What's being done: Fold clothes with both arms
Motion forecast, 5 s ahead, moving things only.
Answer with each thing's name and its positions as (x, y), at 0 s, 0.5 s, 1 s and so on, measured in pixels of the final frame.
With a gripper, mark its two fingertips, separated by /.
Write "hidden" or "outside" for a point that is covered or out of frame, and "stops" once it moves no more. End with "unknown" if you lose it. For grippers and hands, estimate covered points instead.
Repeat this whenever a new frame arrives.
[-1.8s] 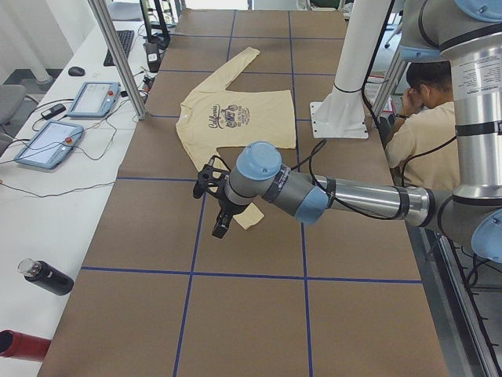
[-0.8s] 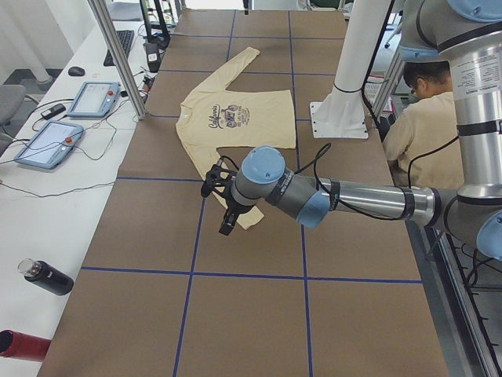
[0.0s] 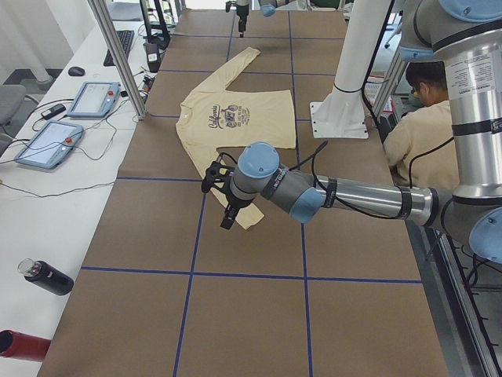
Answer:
robot's right gripper: (242, 38)/(244, 32) (245, 45)/(247, 38) (248, 49)/(250, 42) (249, 50)/(251, 43) (249, 51)/(251, 44) (250, 50)/(251, 47) (248, 49)/(248, 49) (238, 47)/(238, 47) (216, 67)/(216, 66) (209, 84)/(209, 84) (211, 106)/(211, 106)

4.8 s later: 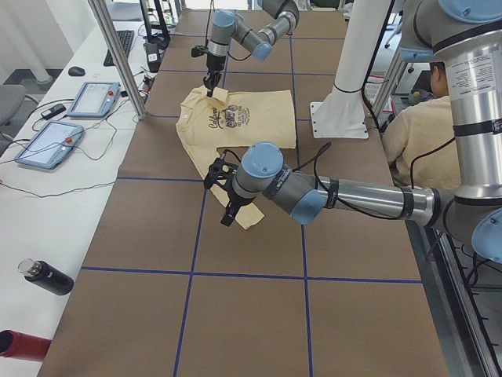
robot's left gripper: (225, 219)/(237, 195) (224, 220)/(235, 195) (226, 206)/(234, 183) (229, 217)/(237, 196) (239, 225)/(243, 208) (244, 226)/(247, 215) (244, 230)/(247, 219) (244, 231)/(246, 221) (244, 226)/(245, 223) (239, 189)/(239, 189) (223, 124)/(223, 123)
robot's right gripper: (209, 96)/(209, 96) (213, 115)/(213, 115) (208, 121)/(216, 117) (224, 94)/(232, 91) (232, 85)/(239, 81) (234, 86)/(240, 82) (234, 87)/(241, 83) (234, 87)/(241, 83) (235, 87)/(241, 83) (227, 71)/(234, 66) (221, 48)/(227, 43)

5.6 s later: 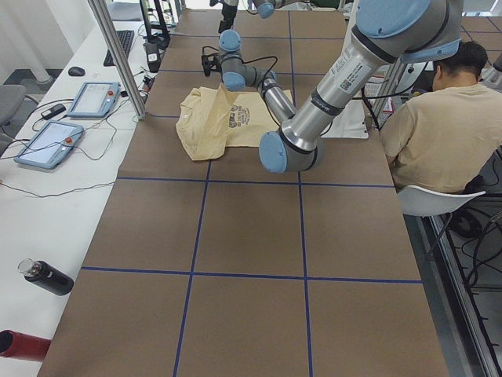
robot's left gripper: (224, 81)/(224, 81) (231, 73)/(231, 73) (235, 77)/(235, 77) (237, 80)/(235, 71) (244, 85)/(241, 70) (247, 93)/(244, 78) (247, 96)/(243, 80) stops
robot's right gripper: (221, 41)/(227, 35) (223, 41)/(228, 35) (223, 41)/(228, 35) (224, 44)/(229, 38) (237, 65)/(243, 62) (266, 88)/(274, 84) (279, 94)/(286, 89) (283, 95)/(289, 90) (284, 95)/(289, 91) stops

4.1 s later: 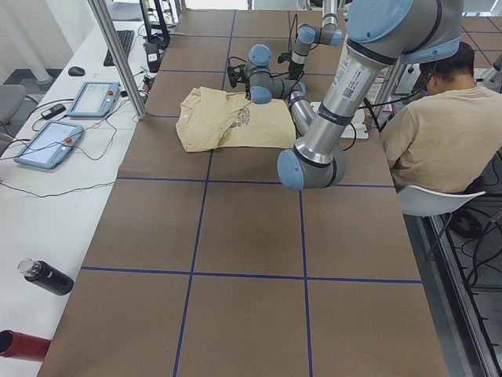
robot's left gripper: (246, 97)/(243, 81) (246, 97)/(243, 82) (246, 98)/(243, 82) (247, 101)/(243, 85) (266, 123)/(260, 109) (293, 144)/(287, 133) (296, 148)/(291, 139) (295, 147)/(292, 142) (295, 138)/(294, 138) (303, 133)/(303, 132) (310, 125)/(309, 125)
robot's right gripper: (285, 94)/(289, 91) (287, 92)/(290, 90) (288, 93)/(291, 90) (289, 91)/(290, 91) (290, 86)/(290, 86) (291, 86)/(291, 85) (291, 85)/(291, 85) (291, 85)/(291, 85) (292, 85)/(292, 85) (302, 84)/(303, 84) (301, 81)/(301, 81)

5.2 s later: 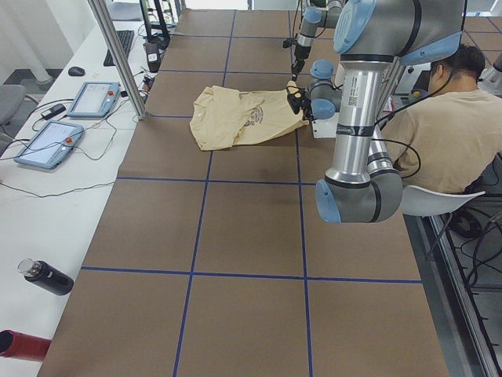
yellow long-sleeve shirt: (243, 117) (234, 117) (225, 116) stops
robot's left gripper: (304, 119)/(304, 119) (262, 113)/(262, 113) (239, 122)/(239, 122) (226, 131)/(226, 131) (212, 136)/(212, 136) (205, 140)/(205, 139) (204, 143)/(204, 142) (204, 144)/(203, 140) (204, 129)/(203, 124) stops
robot's right gripper: (293, 81)/(293, 81) (252, 76)/(252, 76) (225, 67)/(225, 67) (215, 75)/(215, 75) (213, 82)/(213, 81) (213, 84)/(213, 84) (212, 85)/(213, 84) (206, 88)/(213, 81) (219, 75)/(228, 70) (239, 80)/(250, 78) (245, 84)/(257, 83)

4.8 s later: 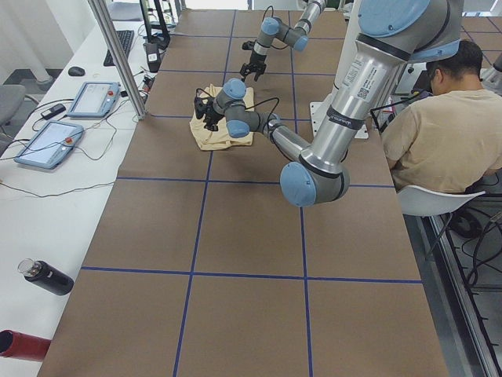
yellow long-sleeve shirt: (223, 119) (223, 119) (223, 119) (223, 119) (225, 118) (236, 113) (248, 109) (259, 106) (269, 105) (273, 104) (273, 104)
robot's left gripper: (206, 127)/(205, 122) (205, 127)/(204, 122) (205, 129)/(204, 123) (205, 130)/(204, 125) (204, 132)/(203, 127) (204, 133)/(204, 128) (205, 132)/(204, 127) (212, 123)/(211, 118) (236, 121)/(234, 115) (259, 128)/(255, 121) (268, 132)/(265, 126)
robot's right gripper: (242, 82)/(254, 81) (248, 87)/(258, 85) (249, 90)/(259, 88) (250, 91)/(256, 90) (250, 89)/(250, 89) (253, 83)/(253, 83) (272, 79)/(272, 79) (311, 85)/(311, 85) (303, 83)/(308, 80) (268, 72)/(280, 71) (257, 67)/(268, 67)

